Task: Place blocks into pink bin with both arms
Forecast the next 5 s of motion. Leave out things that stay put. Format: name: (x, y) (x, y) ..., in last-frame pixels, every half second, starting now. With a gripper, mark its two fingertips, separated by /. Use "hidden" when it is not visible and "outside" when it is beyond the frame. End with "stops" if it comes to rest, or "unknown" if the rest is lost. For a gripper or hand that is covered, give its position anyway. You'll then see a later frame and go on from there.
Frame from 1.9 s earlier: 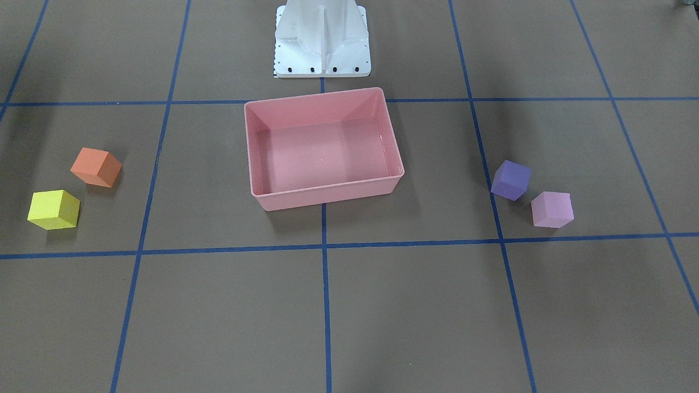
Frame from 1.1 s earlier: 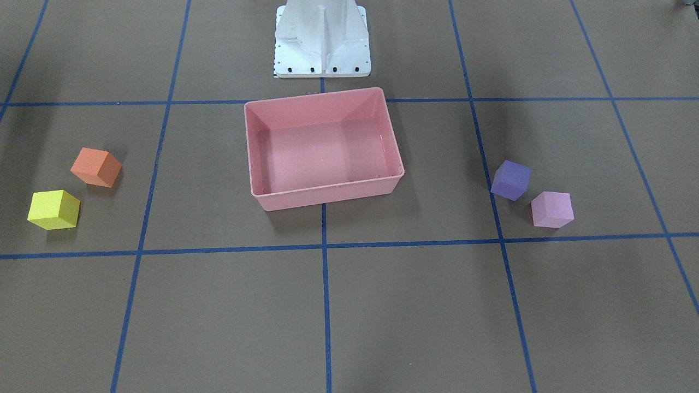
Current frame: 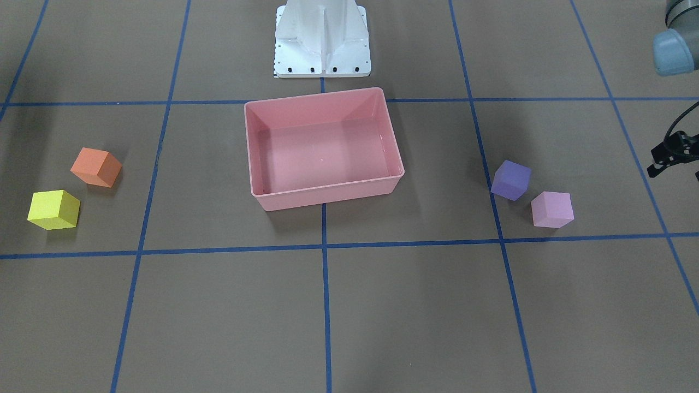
light pink block: (553, 210) (553, 210) (553, 210) (554, 210) (557, 210) (559, 210) (565, 204) (546, 191) (526, 178) (482, 172) (441, 159)
robot's left gripper: (697, 178)/(652, 173) (629, 198)/(593, 198) (586, 208)/(550, 209) (577, 212)/(541, 213) (570, 211)/(535, 211) (567, 210)/(545, 210) (586, 205)/(565, 207) (581, 192)/(558, 196) (545, 175)/(521, 182) (490, 166)/(466, 174) (453, 159)/(429, 167)
robot's right gripper: outside outside outside outside outside outside outside (47, 167)/(0, 172) (114, 170)/(71, 172) (99, 162)/(58, 161) (105, 163)/(64, 161)

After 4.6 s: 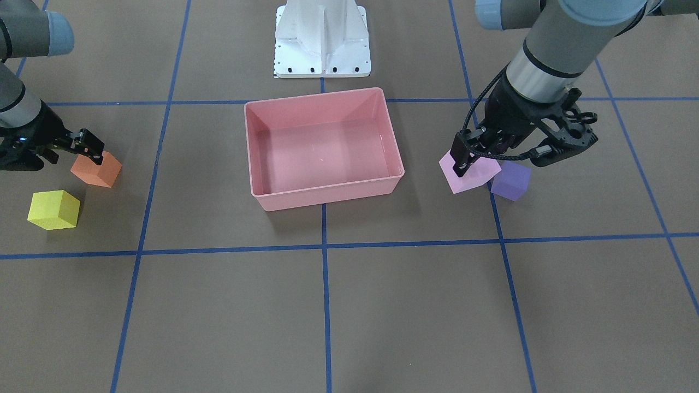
light pink block: (470, 170) (432, 156) (394, 141) (361, 133) (342, 139) (322, 145) (308, 150) stops
orange block: (96, 167) (96, 167) (96, 167) (97, 166) (102, 161) (107, 156) (127, 148) (187, 133) (243, 120) (273, 116) (294, 114)
robot's left gripper: (483, 165)/(459, 173) (438, 155)/(414, 163) (410, 144)/(386, 151) (367, 122)/(345, 130) (362, 114)/(326, 125) (364, 113)/(326, 123) (419, 111)/(378, 113) (488, 118)/(447, 117) (519, 140)/(476, 133) (536, 161)/(494, 150) (533, 187)/(494, 176)
robot's right gripper: (100, 162)/(58, 161) (105, 163)/(65, 161) (112, 166)/(71, 165) (115, 168)/(74, 167) (113, 168)/(84, 167) (116, 158)/(91, 159) (132, 149)/(108, 152) (205, 130)/(178, 132) (258, 116)/(230, 120) (292, 112)/(265, 116) (307, 109)/(280, 112)

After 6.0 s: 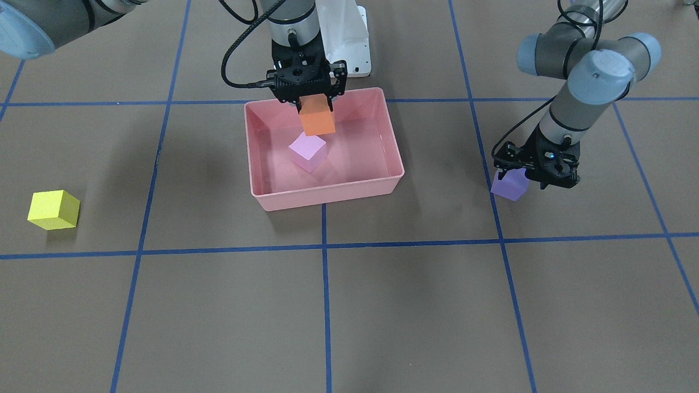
orange block: (317, 115) (324, 113) (325, 112) (327, 113) (350, 143) (371, 169) stops
purple block: (510, 180) (510, 180) (510, 180) (510, 180) (509, 180) (508, 180) (503, 175) (509, 163) (491, 146) (435, 122) (379, 99)
robot's left gripper: (540, 186)/(502, 177) (540, 186)/(502, 179) (539, 186)/(500, 180) (536, 185)/(498, 179) (534, 185)/(496, 179) (524, 182)/(489, 177) (514, 179)/(490, 176) (524, 169)/(499, 164) (518, 146)/(489, 142) (471, 123)/(440, 120) (392, 96)/(363, 96)
robot's right gripper: (329, 111)/(303, 115) (337, 110)/(311, 113) (337, 110)/(312, 113) (339, 109)/(312, 112) (349, 102)/(306, 108) (347, 107)/(303, 112) (320, 124)/(273, 128) (204, 156)/(150, 161) (115, 178)/(57, 189) (56, 202)/outside (42, 211)/outside

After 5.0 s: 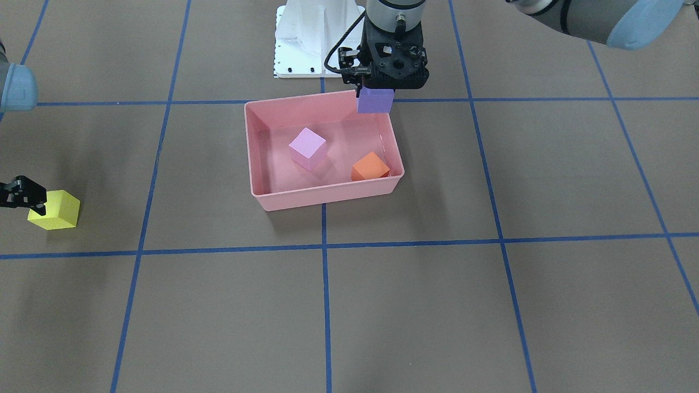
purple block: (376, 97) (363, 97) (355, 100) (351, 102) (351, 104) (350, 105) (345, 108) (339, 110) (347, 121) (357, 133) (366, 144)
robot's left gripper: (390, 96)/(361, 96) (375, 97)/(347, 97) (366, 95)/(339, 96) (363, 102)/(336, 103) (363, 104)/(337, 105) (363, 105)/(337, 106) (361, 104)/(335, 105) (351, 109)/(326, 110) (349, 112)/(321, 113) (354, 111)/(313, 112) (393, 112)/(351, 108)
robot's right gripper: (42, 212)/outside (47, 213)/outside (72, 207)/(26, 215) (77, 206)/(32, 213) (76, 205)/(32, 212) (67, 203)/(22, 210) (63, 203)/(19, 209) (68, 204)/(23, 209) (70, 204)/(29, 209) (70, 203)/(42, 207) (77, 191)/(47, 197)

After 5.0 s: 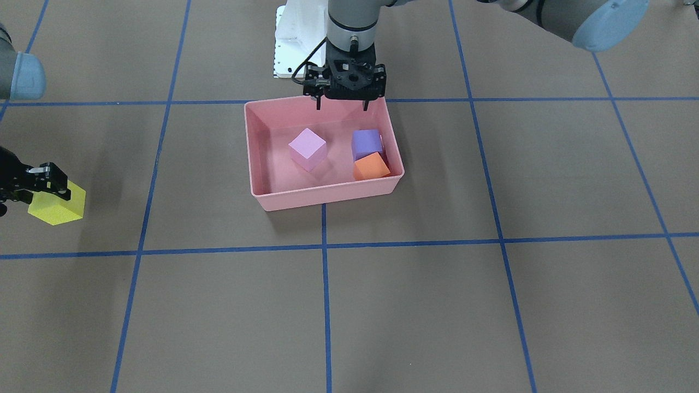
yellow block: (57, 202) (134, 174) (212, 147) (269, 131) (272, 145) (274, 154) stops
robot's left gripper: (399, 113)/(357, 109) (502, 122)/(458, 115) (538, 125)/(493, 117) (541, 125)/(496, 117) (543, 126)/(498, 118) (576, 130)/(528, 122) (682, 132)/(628, 123) outside outside outside outside
robot's right gripper: (80, 189)/(49, 195) (177, 152)/(149, 156) (266, 131)/(242, 134) (280, 122)/(256, 124) (288, 114)/(247, 117) (278, 111)/(235, 114) (173, 125)/(119, 132) (26, 137)/outside outside outside outside

